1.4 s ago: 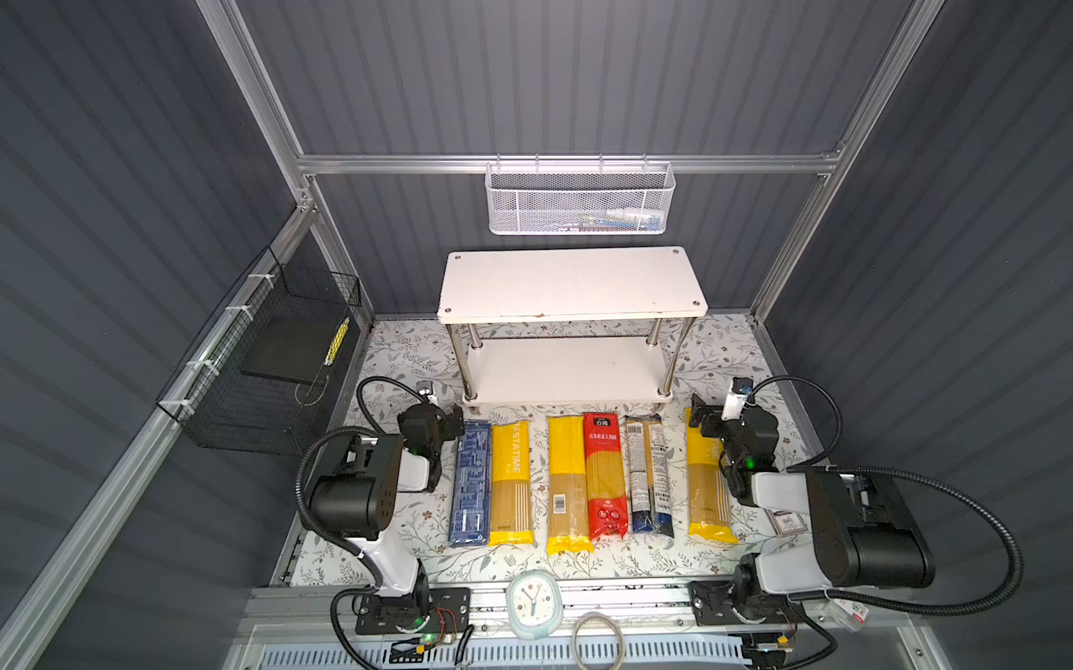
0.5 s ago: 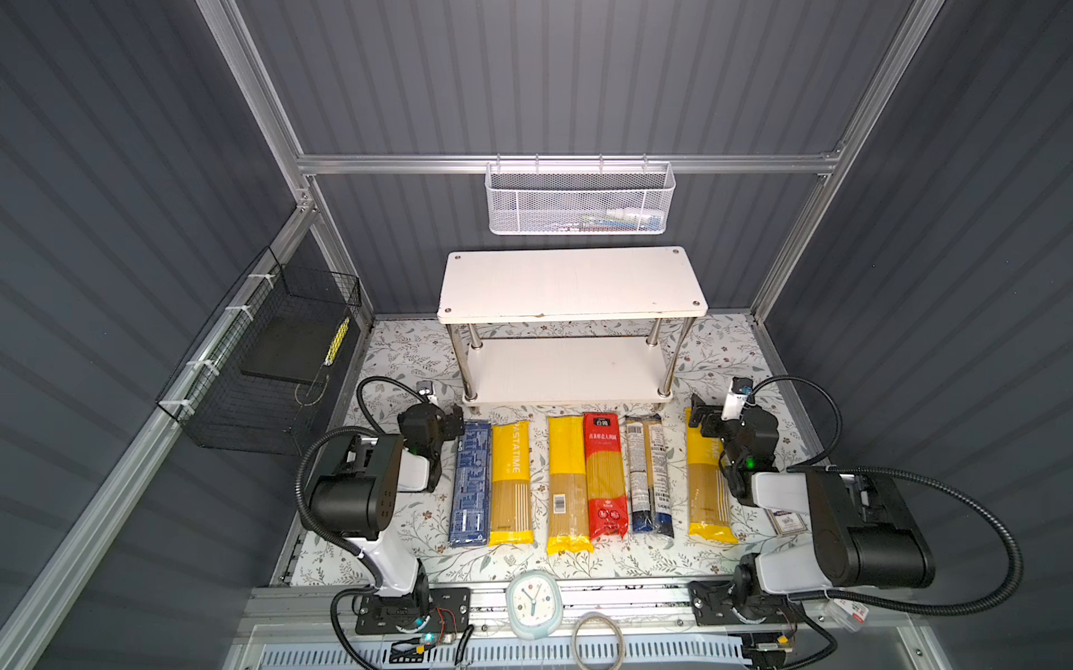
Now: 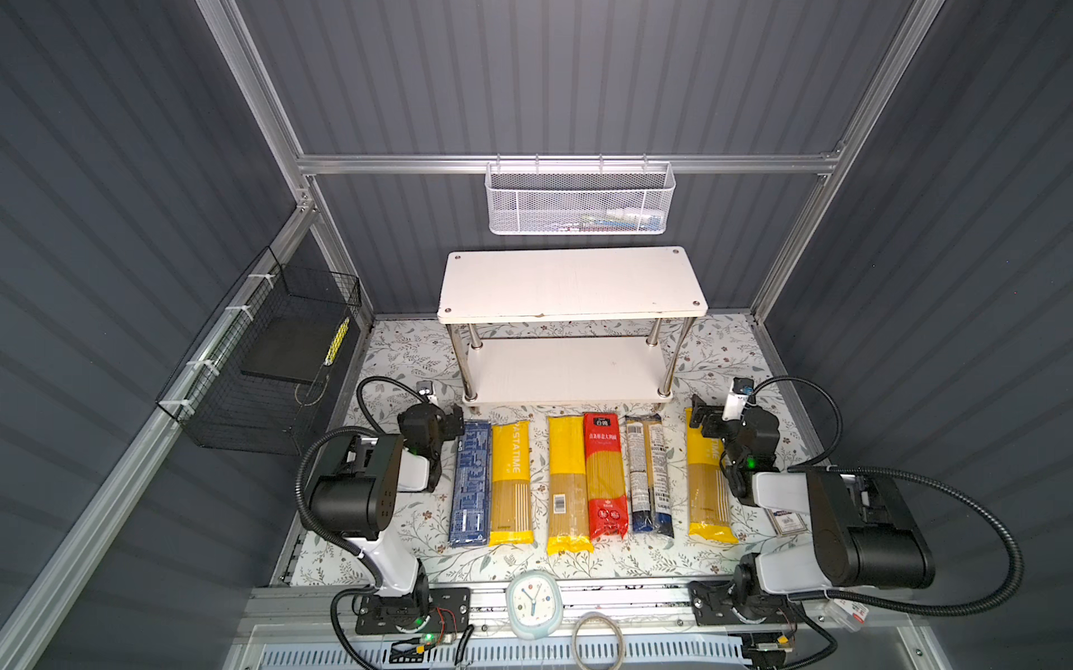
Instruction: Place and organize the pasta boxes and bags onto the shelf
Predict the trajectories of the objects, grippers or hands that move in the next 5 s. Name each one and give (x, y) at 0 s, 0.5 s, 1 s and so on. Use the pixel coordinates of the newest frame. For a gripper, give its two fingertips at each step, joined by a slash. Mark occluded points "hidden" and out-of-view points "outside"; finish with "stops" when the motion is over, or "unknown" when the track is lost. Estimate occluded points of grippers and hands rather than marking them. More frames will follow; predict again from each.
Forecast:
robot's left gripper: (414, 408)/(452, 405) (414, 359)/(455, 355) (430, 407)/(470, 403) stops
robot's right gripper: (693, 397)/(733, 399) (703, 355)/(746, 363) (685, 443)/(729, 456) (686, 467)/(729, 483) (687, 464)/(730, 477) (686, 463)/(729, 475) (685, 469)/(725, 480) (688, 470)/(717, 479) (691, 471)/(713, 478) (694, 471)/(710, 477) (702, 471)/(713, 475)

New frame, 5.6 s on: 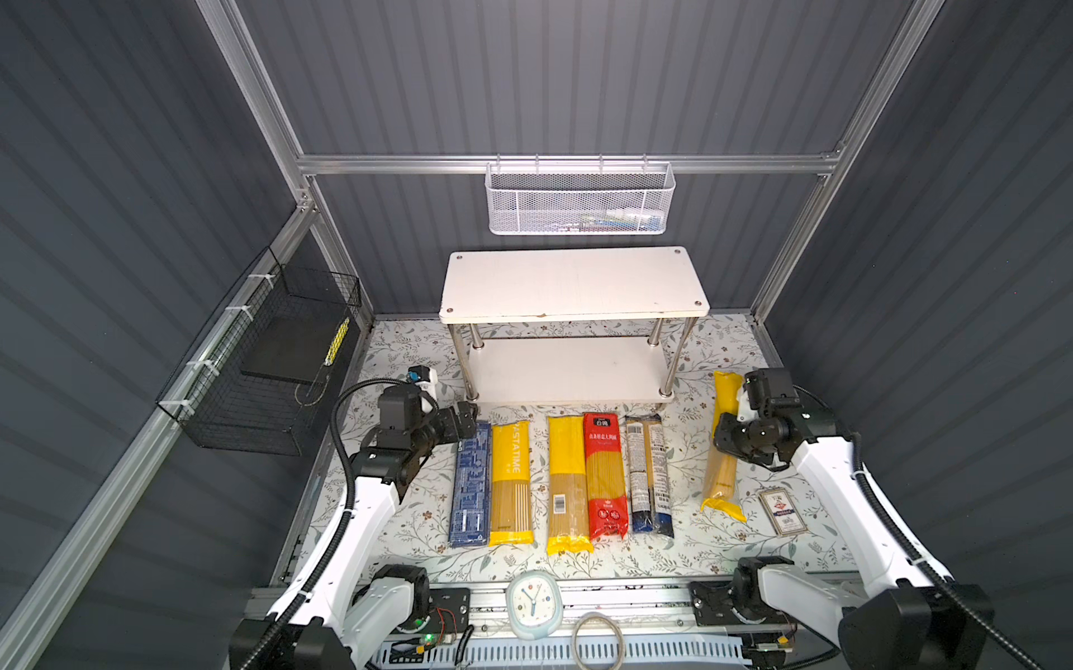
yellow spaghetti bag: (724, 446) (739, 393) (749, 338) (718, 292) (686, 259) (667, 264) (663, 287) stops
robot's right gripper: (716, 441)/(726, 445) (733, 390)/(744, 394) (735, 341)/(745, 344) (702, 294)/(710, 297) (673, 253)/(680, 257) (653, 263)/(659, 268) (655, 274)/(664, 281) (655, 264)/(676, 276) (623, 257)/(654, 257) (587, 268)/(618, 270) (576, 268)/(609, 268)

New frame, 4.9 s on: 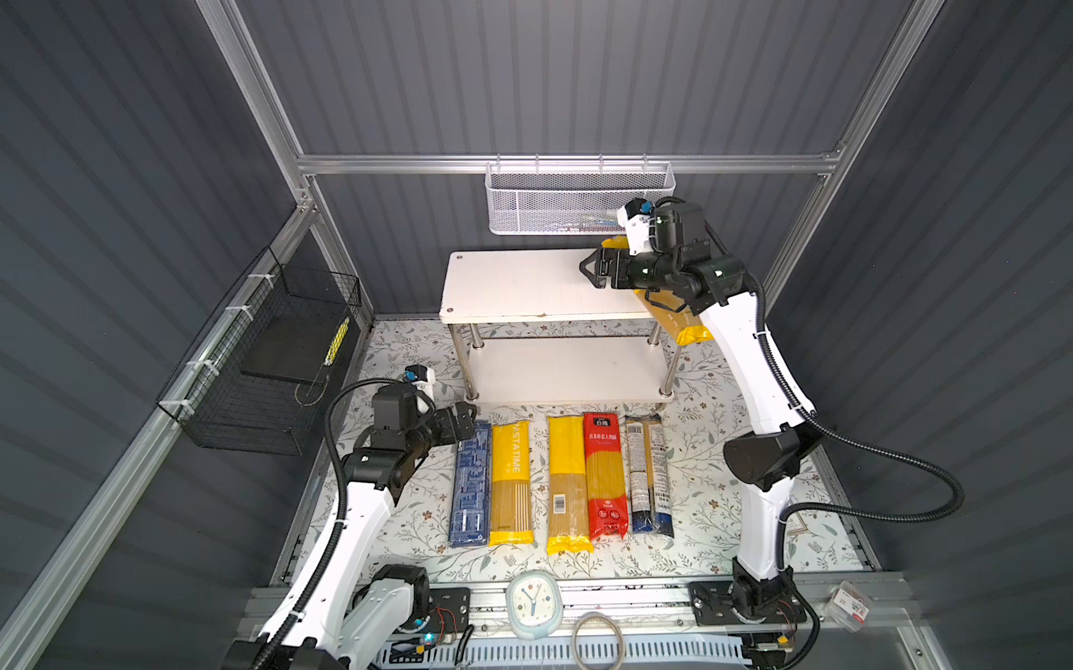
robot's left gripper: (434, 412)/(474, 407) (434, 413)/(473, 407) (433, 415)/(473, 409) (433, 412)/(473, 407) (439, 386)/(478, 384) (447, 409)/(486, 411) (455, 413)/(491, 416) stops
robot's right gripper: (579, 268)/(612, 269) (573, 269)/(607, 269) (588, 256)/(624, 258) (576, 263)/(613, 257) (630, 349)/(667, 337) (650, 447)/(690, 445) (646, 468)/(689, 476) (635, 482)/(678, 489) (628, 475)/(669, 478) stops

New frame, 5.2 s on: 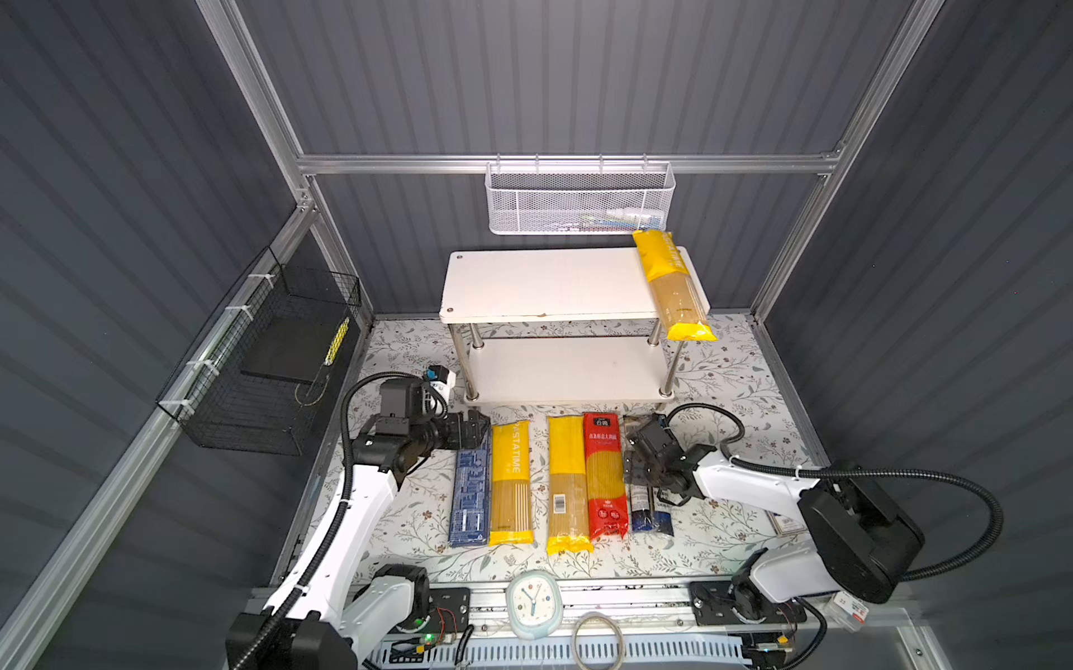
blue and white spaghetti bag: (649, 476) (647, 481) (646, 481) (647, 483) (655, 497) (662, 496) (654, 476) (636, 457) (621, 429) (617, 386) (620, 336)
robot's right gripper: (628, 469)/(663, 473) (630, 475)/(660, 480) (624, 477)/(660, 482) (631, 477)/(656, 481) (645, 493)/(666, 497) (657, 492)/(671, 495) (647, 467)/(659, 468) (625, 450)/(636, 450) (610, 423)/(620, 422) (606, 377)/(617, 377) (613, 332)/(623, 333)

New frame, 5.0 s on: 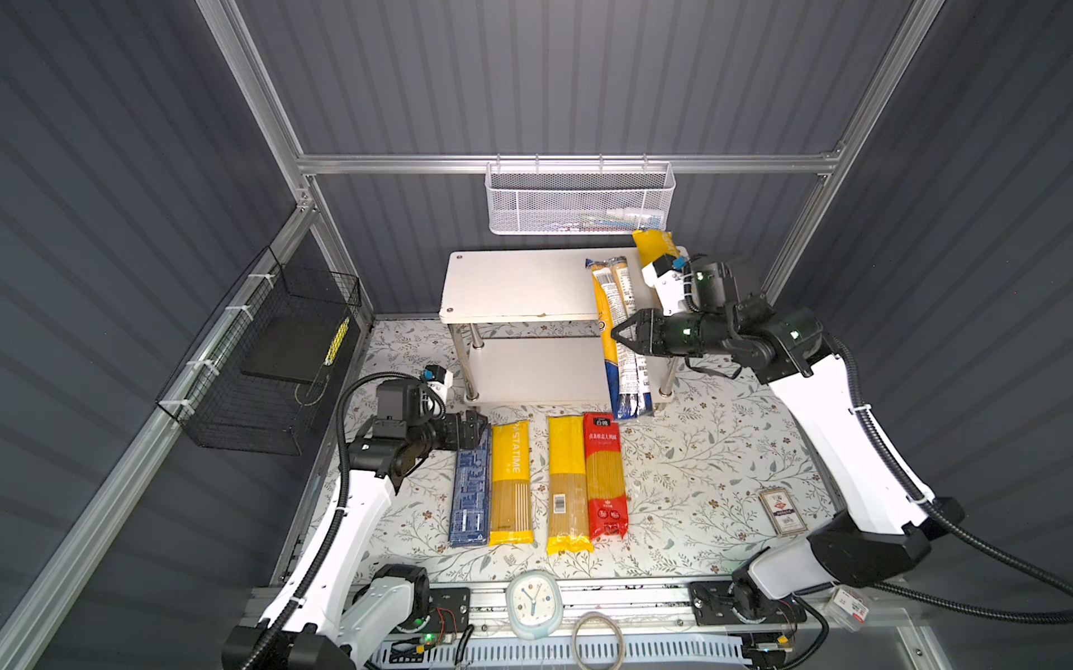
blue and white spaghetti bag: (620, 338) (617, 300) (621, 288) (619, 283) (612, 291) (612, 291) (612, 291) (613, 291) (615, 291) (623, 289) (627, 286)
robot's right gripper: (612, 334)/(622, 336) (607, 294)/(616, 297) (611, 285)/(620, 288) (612, 268)/(624, 274) (612, 248)/(626, 255) (542, 263)/(575, 260) (525, 277)/(563, 276) (521, 275)/(560, 275) (527, 272)/(566, 273) (535, 265)/(575, 268) (514, 272)/(555, 264)

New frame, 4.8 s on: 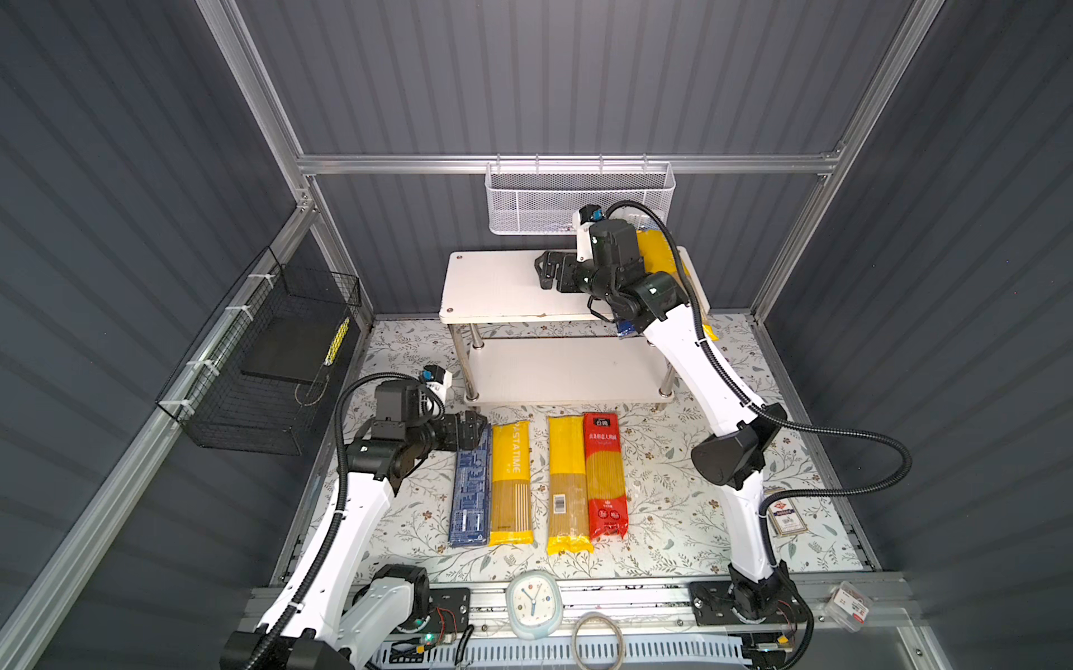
robot's right gripper: (534, 264)/(574, 265) (531, 280)/(574, 263) (584, 349)/(625, 327) (615, 436)/(654, 422) (610, 475)/(652, 470) (596, 486)/(637, 488) (594, 492)/(634, 493) (589, 484)/(629, 484) (591, 483)/(630, 482) (582, 484)/(620, 481) (600, 488)/(640, 487)

